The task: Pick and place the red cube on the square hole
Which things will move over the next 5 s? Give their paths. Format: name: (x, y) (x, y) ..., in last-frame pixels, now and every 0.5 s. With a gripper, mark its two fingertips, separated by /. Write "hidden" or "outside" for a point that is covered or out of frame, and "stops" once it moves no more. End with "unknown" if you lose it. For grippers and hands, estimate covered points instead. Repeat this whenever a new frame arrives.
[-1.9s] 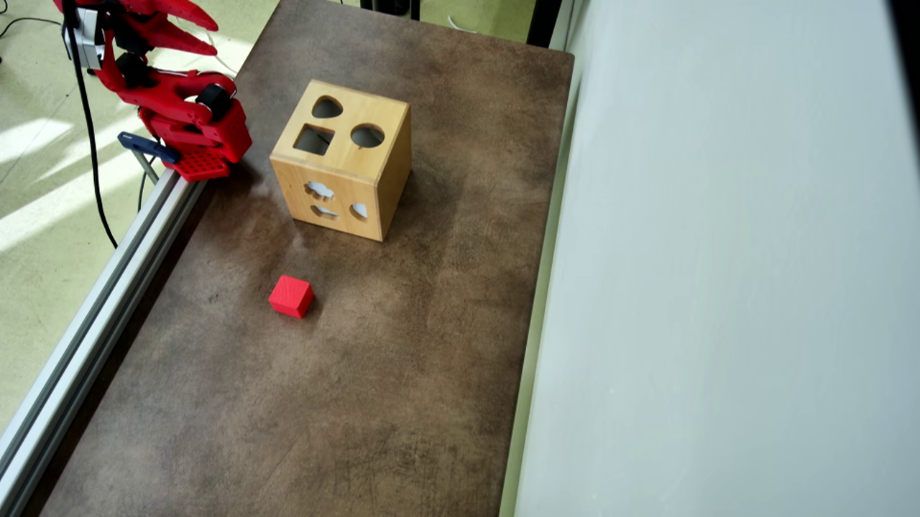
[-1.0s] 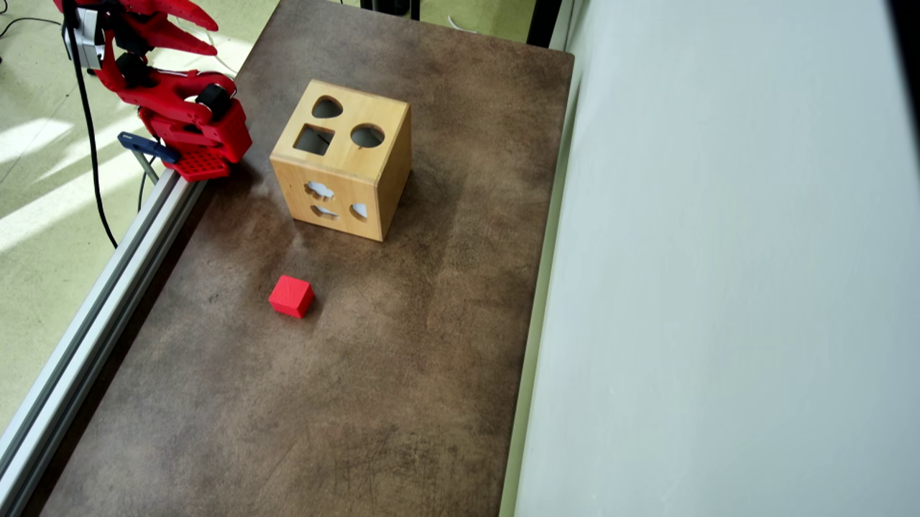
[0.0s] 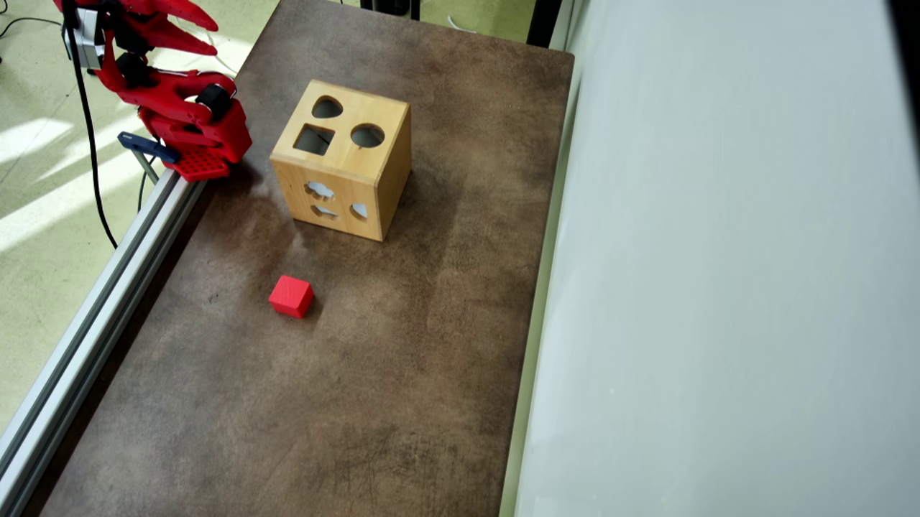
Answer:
gripper: (224, 52)/(224, 64) (246, 56)/(241, 65) (250, 123)/(238, 124) (236, 186)/(221, 180) (248, 214)/(232, 207) (263, 246)/(248, 239) (263, 247)/(248, 239) (263, 247)/(247, 239) (261, 246)/(219, 225) (264, 249)/(219, 229) (273, 269)/(228, 250)

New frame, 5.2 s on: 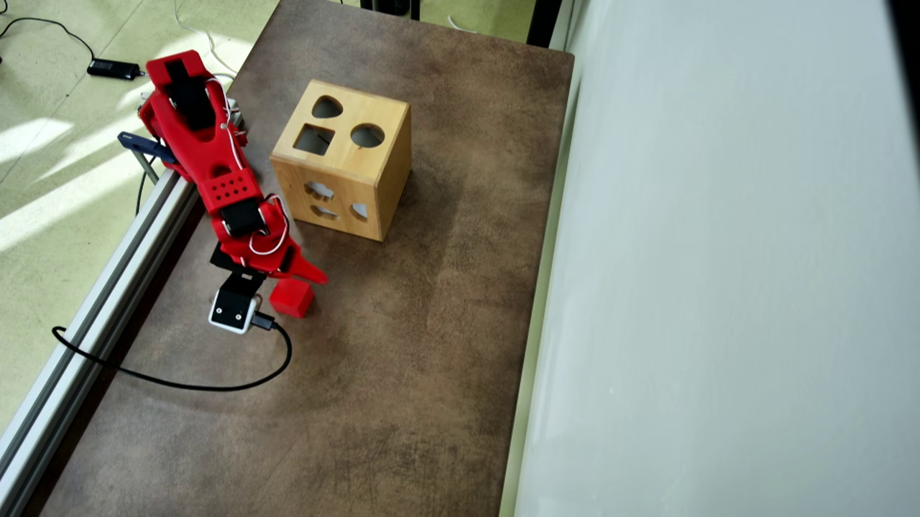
red cube: (292, 296) (292, 296) (292, 296) (292, 296) (288, 297) (287, 297) (287, 295) (280, 282) (271, 266) (254, 252) (233, 240)
gripper: (274, 271)/(230, 252) (277, 279)/(234, 261) (279, 287)/(237, 269) (280, 294)/(251, 282) (281, 296)/(262, 288) (281, 296)/(262, 288) (280, 295)/(261, 287) (276, 285)/(256, 277) (271, 278)/(251, 271) (252, 242)/(232, 234) (226, 238)/(207, 228)

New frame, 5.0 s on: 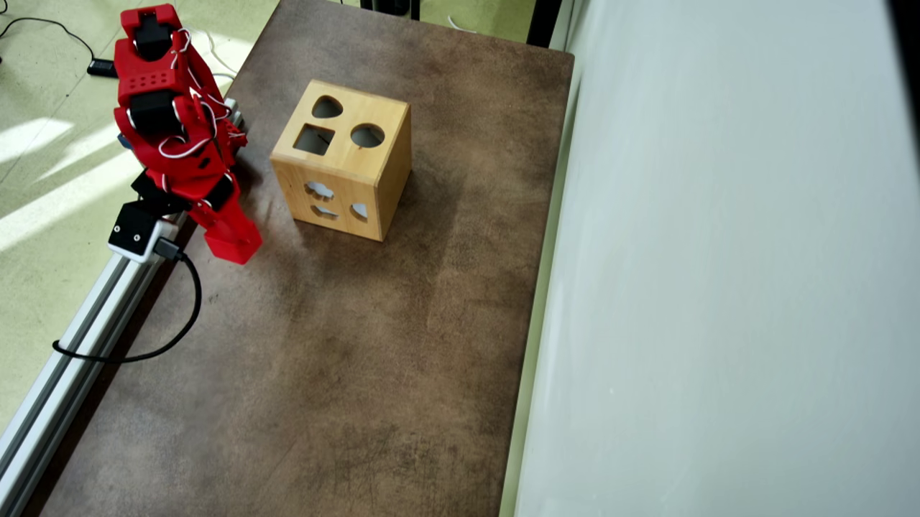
red cube: (233, 240) (223, 210) (236, 174) (264, 154) (293, 134) (307, 122) (311, 115) (312, 112) (310, 117) (309, 119) (304, 126)
gripper: (226, 238)/(207, 228) (217, 208)/(197, 199) (229, 174)/(211, 169) (279, 135)/(260, 136) (299, 124)/(280, 124) (299, 126)/(281, 124) (314, 108)/(296, 107) (306, 111)/(287, 109) (302, 117)/(284, 114) (301, 119)/(282, 115) (297, 125)/(279, 120)

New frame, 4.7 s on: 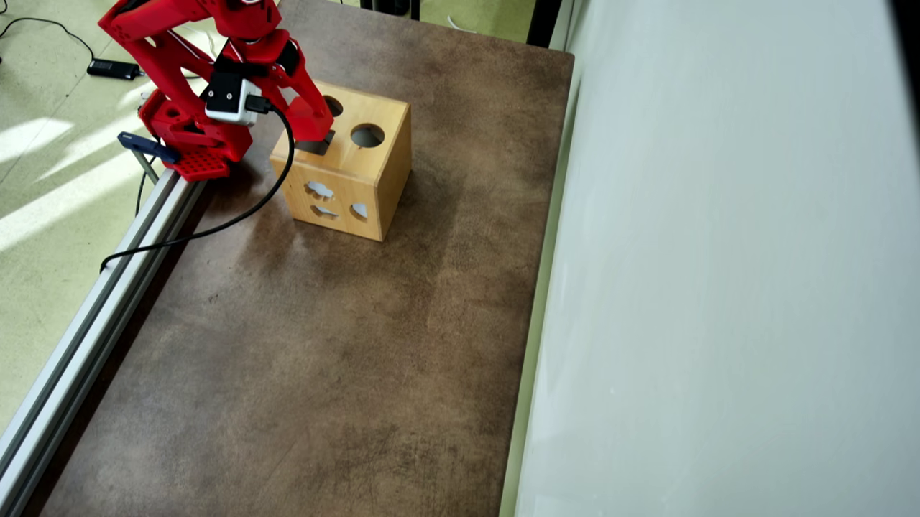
gripper: (301, 119)/(282, 116) (293, 130)/(275, 124) (294, 129)/(276, 123) (299, 122)/(281, 117) (300, 121)/(281, 117) (299, 122)/(280, 118) (301, 128)/(281, 122) (302, 133)/(282, 126) stops

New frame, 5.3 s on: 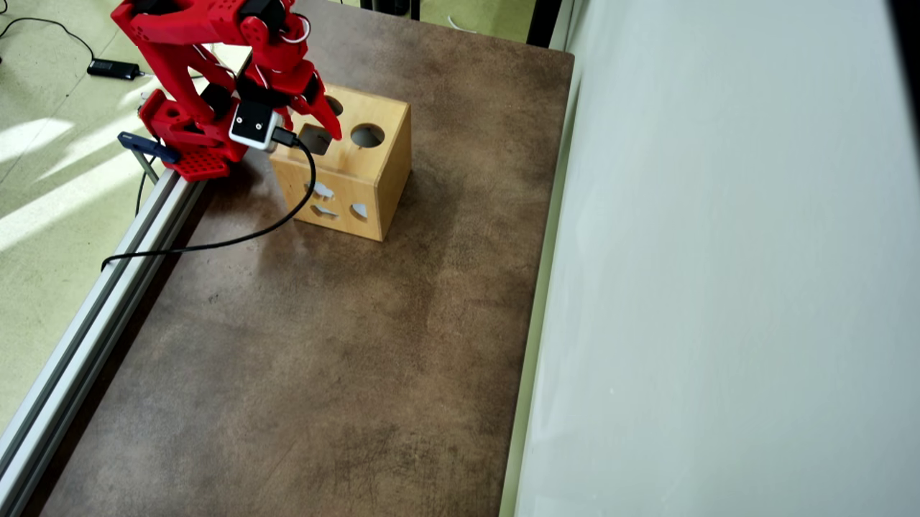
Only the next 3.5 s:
gripper: (300, 136)/(269, 123) (284, 99)/(260, 101) (248, 61)/(238, 78) (211, 12)/(213, 44) outside/(199, 18) outside (197, 9)/(197, 9) (224, 46)/(224, 46)

